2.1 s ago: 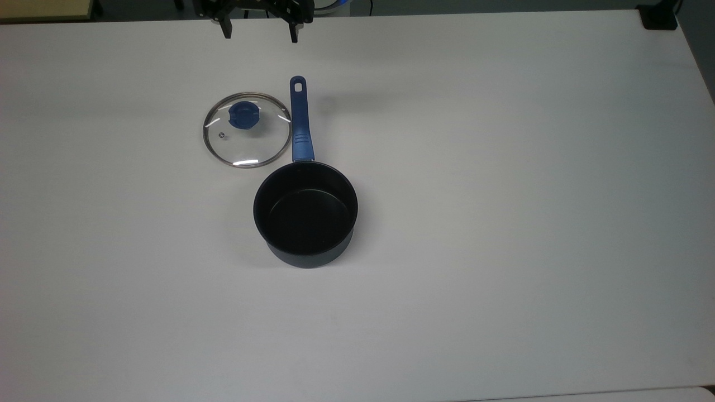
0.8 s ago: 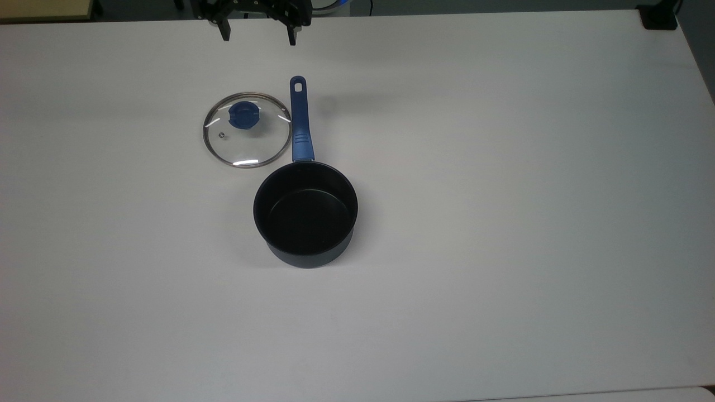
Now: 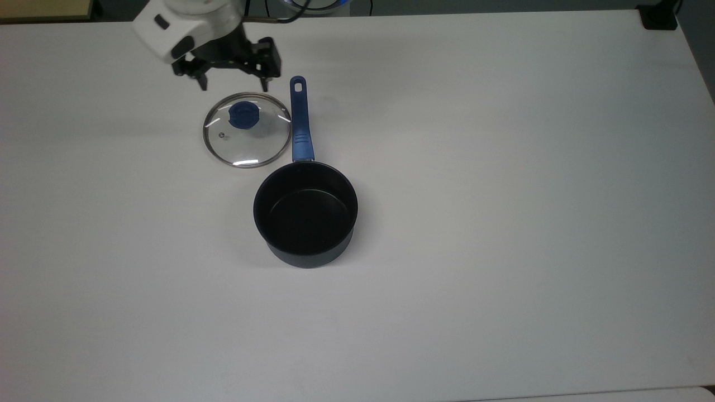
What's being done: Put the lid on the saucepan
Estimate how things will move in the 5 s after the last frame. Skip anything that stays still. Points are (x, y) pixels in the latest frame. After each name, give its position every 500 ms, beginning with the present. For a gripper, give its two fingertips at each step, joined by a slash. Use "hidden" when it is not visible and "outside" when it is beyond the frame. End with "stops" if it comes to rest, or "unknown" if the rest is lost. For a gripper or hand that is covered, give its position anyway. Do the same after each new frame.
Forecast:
glass lid with blue knob: (247, 128) (247, 128) (247, 128) (247, 128) (246, 130) (244, 130) (243, 128) (233, 124) (202, 131) (186, 138) (201, 142)
black two-finger gripper: (204, 89)/(266, 92) (188, 104)/(246, 97) (208, 119)/(259, 107) (218, 123)/(264, 111) (223, 131)/(264, 119) (224, 131)/(261, 120) (225, 129)/(260, 121) (215, 125)/(250, 117) (182, 129)/(219, 123) (163, 136)/(201, 132) (176, 137)/(216, 138)

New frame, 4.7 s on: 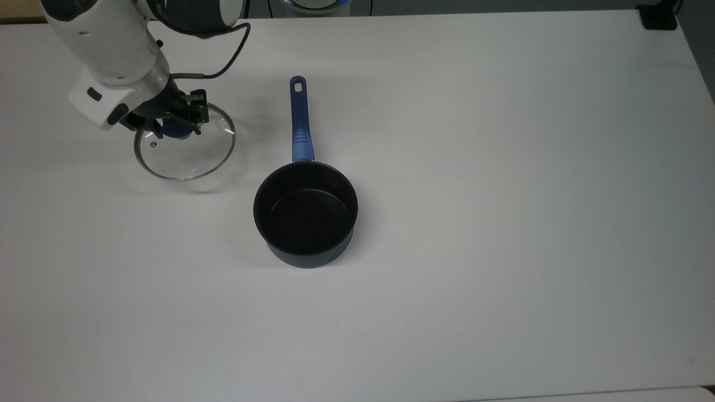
glass lid with blue knob: (184, 140) (209, 142) (233, 148) (253, 165) (270, 180) (283, 193) (296, 198) (302, 200) (303, 205) stops
black two-finger gripper: (160, 137)/(199, 134) (184, 137)/(223, 140) (208, 141)/(248, 148) (229, 155)/(267, 165) (246, 167)/(282, 180) (259, 180)/(293, 194) (271, 186)/(306, 199) (276, 188)/(312, 201) (277, 192)/(312, 205) (279, 195)/(314, 209) (283, 194)/(318, 207)

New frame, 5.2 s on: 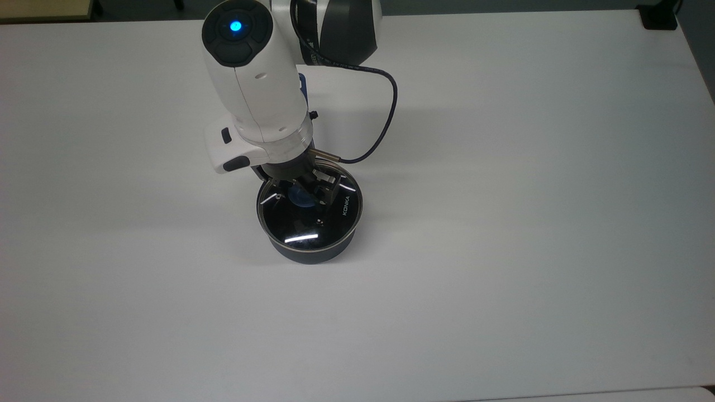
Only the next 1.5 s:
black two-finger gripper: (285, 193)/(320, 205) (284, 193)/(322, 204) (278, 191)/(328, 206) (281, 177)/(336, 192)

